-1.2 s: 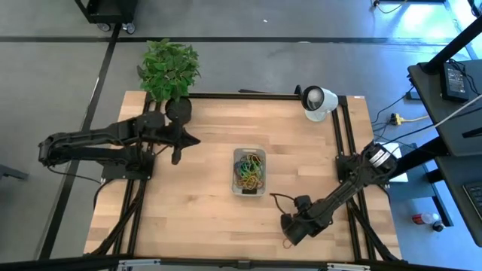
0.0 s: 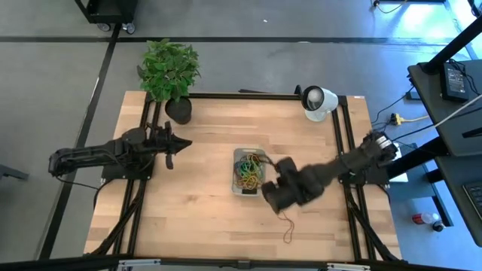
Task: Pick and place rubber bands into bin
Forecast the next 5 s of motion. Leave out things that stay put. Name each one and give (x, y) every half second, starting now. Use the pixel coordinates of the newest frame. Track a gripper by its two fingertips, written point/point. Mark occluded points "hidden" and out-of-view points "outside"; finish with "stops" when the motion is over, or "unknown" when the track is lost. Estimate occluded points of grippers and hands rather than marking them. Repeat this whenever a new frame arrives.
red rubber band: (286, 227) (286, 227) (286, 227) (286, 227) (286, 227) (286, 227) hidden hidden hidden (241, 179) (247, 177)
robot's right gripper: (283, 182)/(283, 182) (267, 154)/(267, 154) (277, 167)/(277, 167) (292, 204)/(293, 204) (288, 220)/(293, 218) (289, 223)/(293, 220) (294, 226)/(296, 225) (292, 207)/(292, 207) (271, 173)/(271, 173) (250, 168)/(250, 168) (250, 166)/(252, 163)

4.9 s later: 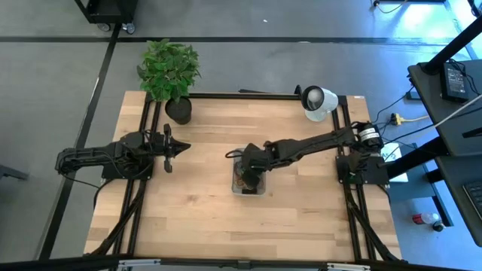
robot's right gripper: (250, 167)/(252, 165) (260, 159)/(260, 156) (284, 159)/(284, 159) (297, 158)/(297, 158) (303, 157)/(303, 156) (302, 151)/(302, 151) stops

